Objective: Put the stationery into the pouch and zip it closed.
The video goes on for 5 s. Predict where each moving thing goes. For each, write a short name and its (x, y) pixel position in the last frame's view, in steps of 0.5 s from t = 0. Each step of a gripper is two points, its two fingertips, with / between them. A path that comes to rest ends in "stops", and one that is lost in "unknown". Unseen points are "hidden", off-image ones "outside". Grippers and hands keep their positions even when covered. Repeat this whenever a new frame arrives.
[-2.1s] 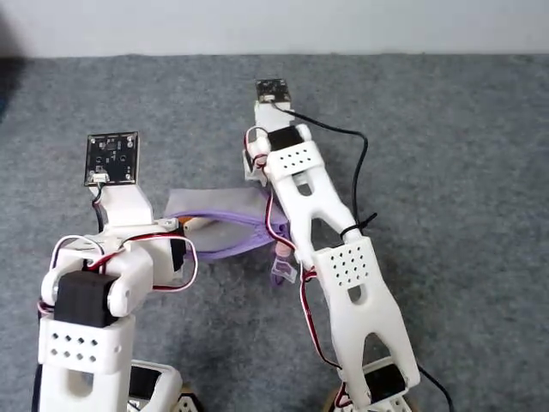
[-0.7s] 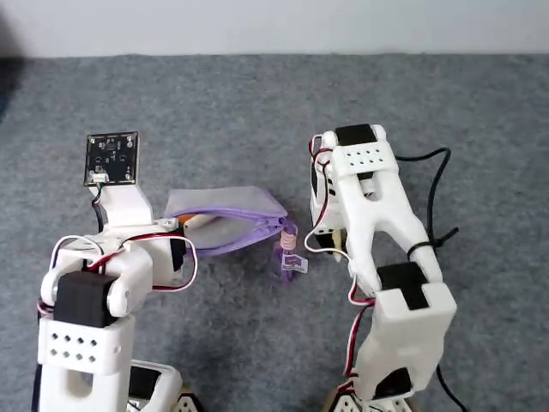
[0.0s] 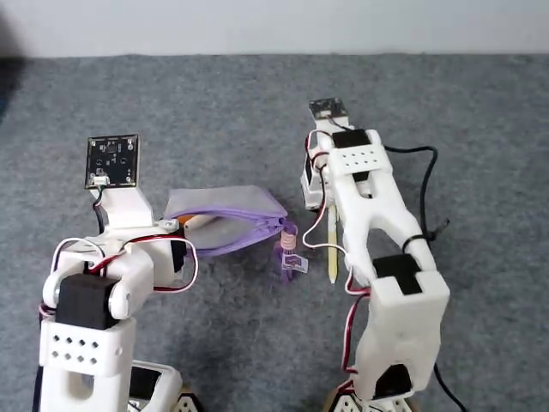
yellow pen: (332, 234) (326, 238) (327, 249) (308, 239) (259, 199) (209, 158) (211, 190) (228, 197) (225, 222) (210, 215) (210, 215)
right gripper: (323, 212)/(346, 208) (318, 215)/(331, 212) (317, 217)/(331, 213) (295, 207)/(310, 200) (243, 178)/(260, 166) (190, 150)/(210, 131) (190, 182)/(208, 165) (215, 194)/(234, 172) (247, 225)/(284, 185) (265, 229)/(309, 214) (285, 238)/(318, 222)

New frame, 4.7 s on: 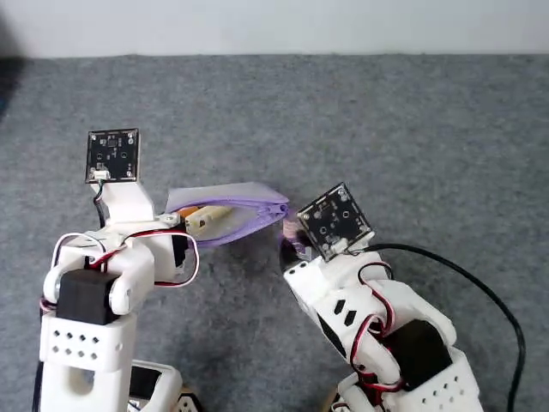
clear pouch with purple zipper: (225, 213) (225, 213) (225, 213) (225, 213) (224, 212) (222, 210) (221, 208) (221, 213) (188, 233) (172, 225) (177, 200)
yellow pen: (210, 215) (210, 215) (210, 215) (210, 215) (210, 215) (209, 213) (208, 218) (215, 220) (195, 235) (175, 247) (173, 215)
orange-capped pen: (197, 210) (197, 210) (197, 210) (197, 210) (197, 210) (196, 209) (197, 214) (200, 220) (187, 232) (179, 235) (182, 212)
cream marker: (203, 215) (203, 215) (203, 215) (203, 215) (203, 215) (204, 215) (205, 221) (208, 229) (189, 244) (171, 253) hidden
left gripper: (168, 224)/(175, 226) (168, 224)/(175, 226) (168, 224)/(175, 226) (168, 224)/(175, 226) (168, 224)/(174, 226) (167, 224)/(174, 226) (140, 214)/(183, 209) (99, 219)/(170, 209) (98, 246)/(170, 245) (126, 257)/(190, 263) (110, 224)/(171, 220)
right gripper: (282, 239)/(323, 218) (287, 238)/(315, 225) (288, 227)/(310, 217) (288, 219)/(305, 211) (284, 219)/(300, 211) (281, 211)/(296, 202) (279, 195)/(295, 183) (278, 181)/(292, 164) (234, 188)/(239, 167) (209, 171)/(213, 146) (215, 198)/(224, 179)

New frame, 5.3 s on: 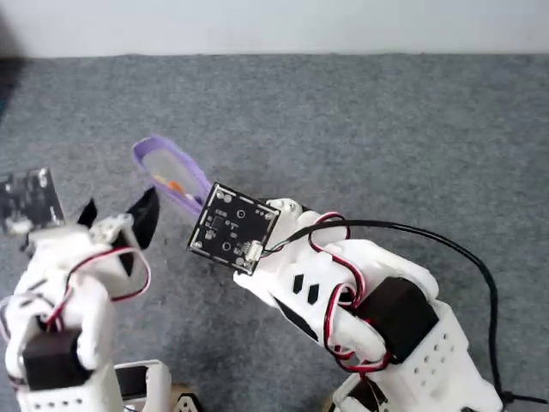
clear pouch with purple zipper: (183, 185) (247, 196) (262, 185) (262, 188) (278, 207) (291, 221) (288, 217) (293, 218) (296, 218) (298, 216) (294, 209)
yellow pen: (174, 190) (233, 221) (245, 217) (246, 216) (262, 223) (276, 229) (281, 234) (284, 232) (285, 230) (284, 229) (280, 223)
orange-capped pen: (185, 195) hidden (238, 208) (240, 208) (255, 214) (268, 219) (270, 223) (271, 222) (272, 221) (274, 220) (270, 216)
cream marker: hidden hidden (236, 216) (238, 215) (255, 222) (271, 228) (277, 233) (279, 232) (280, 230) (280, 228) (277, 223)
green glue stick: hidden hidden hidden (225, 202) (243, 206) (258, 211) (258, 222) (260, 224) (262, 226) hidden hidden
left gripper: (93, 198)/(154, 186) (171, 166)/(232, 167) (219, 180)/(278, 193) (240, 209)/(297, 230) (245, 216)/(302, 239) (249, 221)/(305, 245) (244, 220)/(301, 245) (250, 229)/(305, 256) (262, 237)/(310, 266) (281, 242)/(316, 271) (270, 225)/(316, 254)
right gripper: (221, 221)/(234, 207) (279, 197)/(294, 183) (322, 192)/(336, 178) (322, 207)/(337, 193) (331, 231)/(348, 215) (337, 246)/(355, 227) (333, 221)/(350, 201) (336, 225)/(353, 206) (335, 226)/(353, 208) (331, 224)/(349, 205) (325, 227)/(342, 207)

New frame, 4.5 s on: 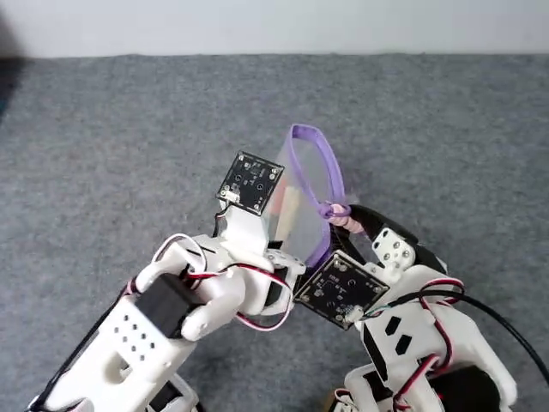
clear pouch with purple zipper: (298, 216) (294, 209) (289, 202) (272, 197) (256, 194) (266, 193) (271, 197) (275, 202) (280, 207) (280, 199) (272, 185)
yellow pen: (284, 229) (280, 223) (277, 218) (264, 213) (250, 210) (253, 210) (258, 213) (265, 216) (271, 220) (273, 213) (269, 202)
orange-capped pen: (274, 220) (270, 216) (266, 212) (255, 209) (243, 207) hidden hidden hidden (259, 217) (258, 212) (253, 206)
cream marker: (280, 228) (277, 223) (273, 218) hidden hidden hidden hidden hidden hidden hidden hidden
left gripper: (281, 242)/(316, 271) (270, 225)/(316, 254) (259, 208)/(316, 237) (250, 202)/(307, 227) (243, 207)/(290, 226) (241, 224)/(265, 238) (246, 230)/(273, 250) (254, 234)/(290, 262) (262, 237)/(306, 274) (266, 221)/(301, 241) (255, 205)/(288, 221)
right gripper: (331, 224)/(349, 205) (325, 227)/(342, 207) (318, 230)/(335, 209) (313, 228)/(328, 208) (313, 225)/(328, 206) (324, 228)/(340, 210) (322, 228)/(337, 210) (315, 228)/(330, 209) (308, 228)/(323, 209) stops

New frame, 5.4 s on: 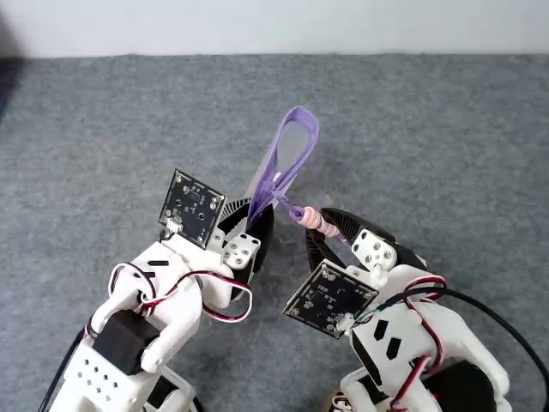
clear pouch with purple zipper: (275, 179) (263, 187) (254, 196) (261, 199) (290, 189) (291, 230) (274, 235) (252, 231) (253, 230) (246, 227) (248, 224)
yellow pen: hidden hidden hidden hidden (280, 209) (275, 248) (265, 256) hidden hidden hidden hidden
orange-capped pen: hidden (256, 191) (252, 193) hidden (291, 198) (267, 237) (256, 242) hidden hidden hidden hidden
left gripper: (254, 199)/(272, 203) (233, 213)/(250, 216) (220, 226)/(238, 229) (213, 238)/(227, 241) (205, 239)/(217, 244) (197, 231)/(243, 247) (198, 233)/(253, 251) (230, 229)/(280, 263) (234, 224)/(283, 256) (230, 223)/(256, 237) (230, 222)/(242, 227)
right gripper: (307, 228)/(322, 209) (314, 200)/(328, 180) (316, 171)/(330, 150) (346, 139)/(360, 119) (388, 136)/(404, 121) (338, 144)/(353, 127) (292, 160)/(305, 139) (265, 161)/(275, 140) (269, 156)/(280, 135) (272, 154)/(283, 134) (290, 146)/(301, 125)

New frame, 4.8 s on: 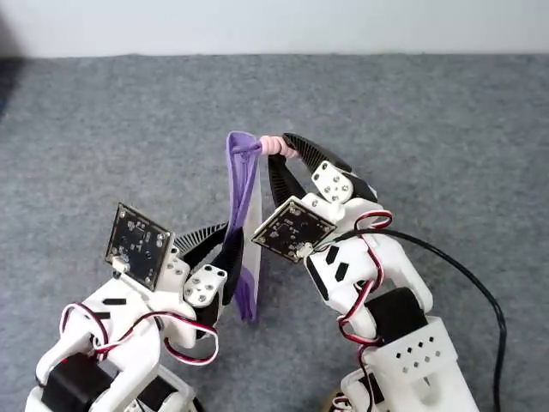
clear pouch with purple zipper: (244, 225) (254, 223) (258, 221) (253, 217) (247, 213) (230, 207) (207, 201) (186, 193) (167, 198) (162, 205) (162, 205)
yellow pen: hidden hidden hidden hidden hidden (238, 230) (218, 232) (206, 224) (177, 222) (161, 224) (161, 224)
orange-capped pen: hidden hidden hidden hidden hidden hidden (219, 218) (206, 209) (189, 209) (182, 212) (182, 212)
cream marker: hidden hidden hidden hidden hidden hidden (222, 229) (210, 221) (185, 218) (172, 219) (172, 219)
green glue stick: hidden hidden hidden hidden hidden hidden (248, 213) (238, 210) (217, 207) (207, 205) (207, 205)
white eraser: hidden hidden hidden hidden hidden hidden hidden (226, 222) (212, 221) (203, 221) (203, 221)
left gripper: (229, 222)/(242, 227) (231, 222)/(243, 227) (232, 221)/(244, 225) (215, 220)/(240, 226) (197, 219)/(236, 226) (170, 215)/(219, 217) (144, 212)/(193, 201) (110, 210)/(155, 192) (74, 221)/(121, 199) (77, 250)/(86, 249) (104, 239)/(111, 239)
right gripper: (273, 154)/(284, 133) (315, 132)/(328, 113) (315, 118)/(326, 96) (326, 131)/(352, 108) (338, 144)/(379, 119) (339, 173)/(389, 143) (333, 215)/(385, 184) (344, 232)/(371, 219) (356, 233)/(364, 232) (359, 243)/(367, 243) (382, 252)/(389, 251)

